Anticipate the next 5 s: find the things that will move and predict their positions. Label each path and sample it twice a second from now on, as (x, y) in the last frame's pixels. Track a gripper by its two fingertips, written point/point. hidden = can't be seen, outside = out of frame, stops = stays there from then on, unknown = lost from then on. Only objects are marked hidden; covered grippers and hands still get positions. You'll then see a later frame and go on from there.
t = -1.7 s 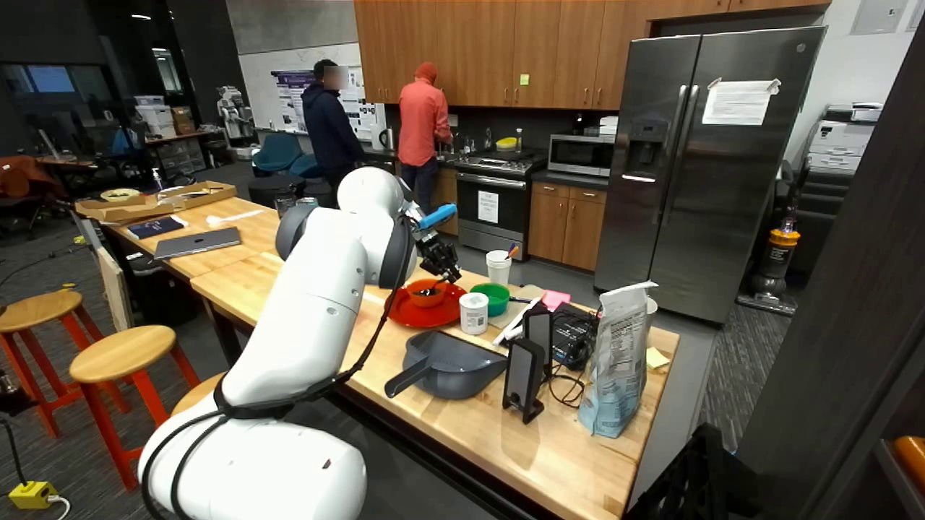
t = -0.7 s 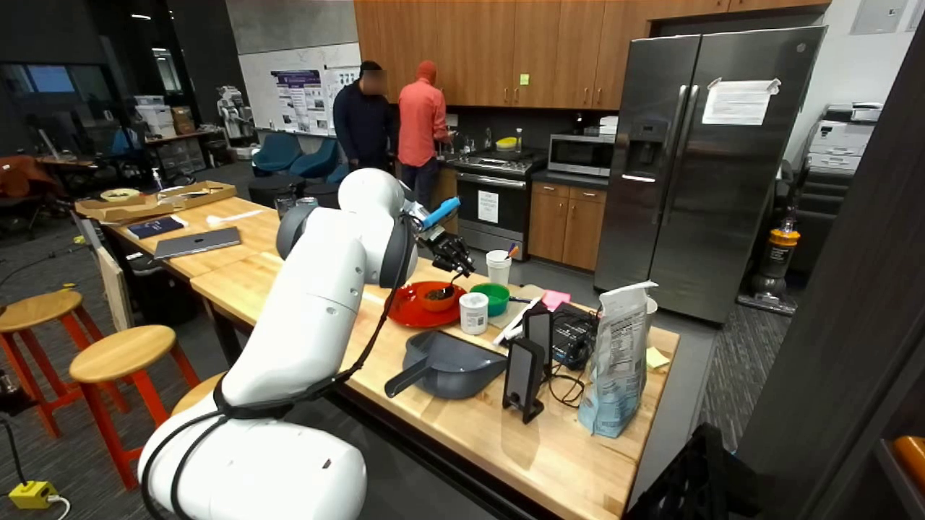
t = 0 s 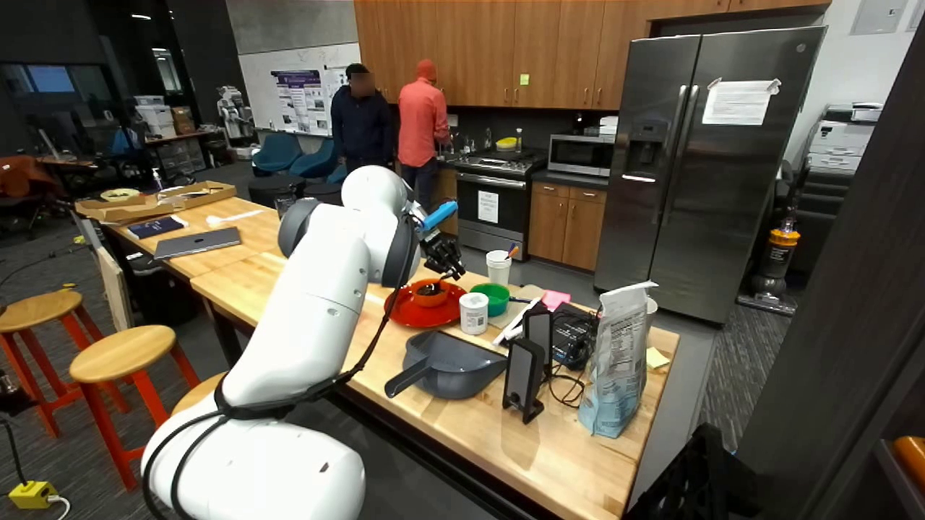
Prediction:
metal spoon: (439, 283) (438, 286) (441, 286) (439, 283) (439, 277) (441, 266) (441, 261) (445, 261) stops
gripper: (464, 273)/(460, 278) (464, 280)/(459, 284) (467, 280)/(462, 284) (468, 273)/(463, 277) (466, 267)/(461, 271) (466, 259)/(461, 263) (467, 253)/(461, 257) (470, 251)/(465, 256) (471, 248)/(467, 254) (471, 243)/(468, 248) (474, 241)/(471, 247)

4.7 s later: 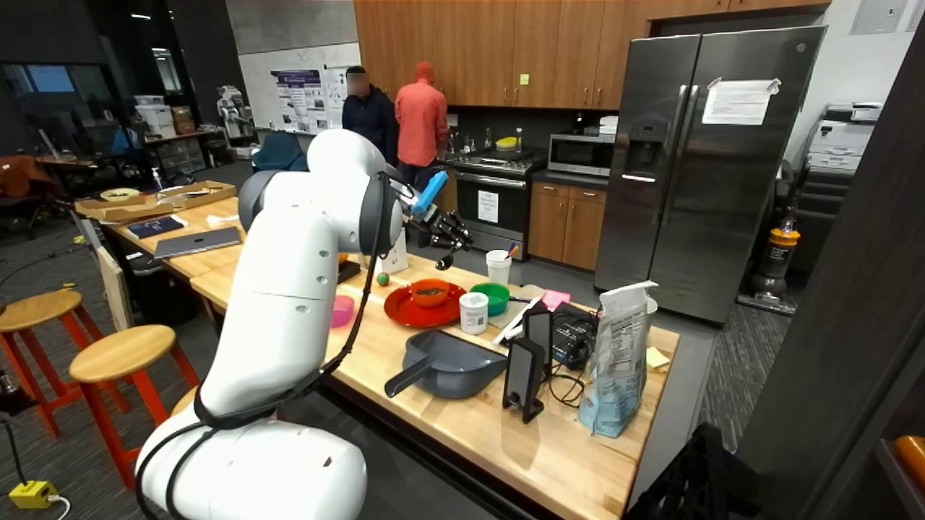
metal spoon: (448, 257) (452, 256) (456, 255) (455, 255) (447, 259) (439, 263) (429, 262) (423, 261) (437, 257) (450, 249) (464, 241)
gripper: (473, 242)/(470, 247) (475, 240)/(472, 246) (477, 235)/(475, 241) (475, 232)/(474, 239) (470, 246)/(467, 252) (456, 260)/(450, 265) (435, 266)/(427, 268) (431, 262)/(423, 263) (445, 257)/(437, 259) (464, 244)/(456, 246) (473, 239)/(464, 240)

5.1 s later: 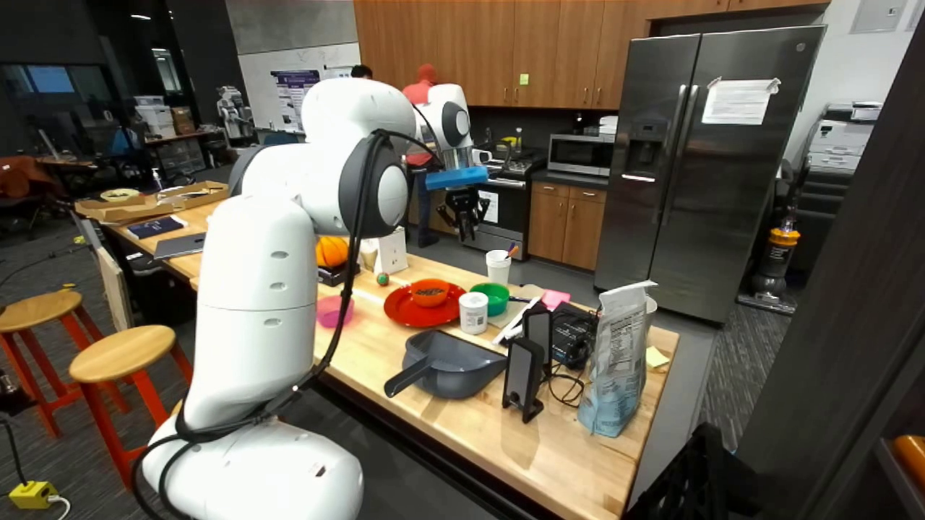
metal spoon: (465, 240) (464, 257) (465, 274) (464, 284) (470, 292) (479, 292) (483, 292) (486, 294) stops
gripper: (473, 240)/(464, 241) (472, 257)/(463, 257) (473, 275)/(464, 276) (471, 286)/(462, 286) (472, 299)/(462, 299) (487, 294)/(478, 295) (490, 293)/(481, 295) (496, 297)/(487, 299) (499, 300)/(491, 302) stops

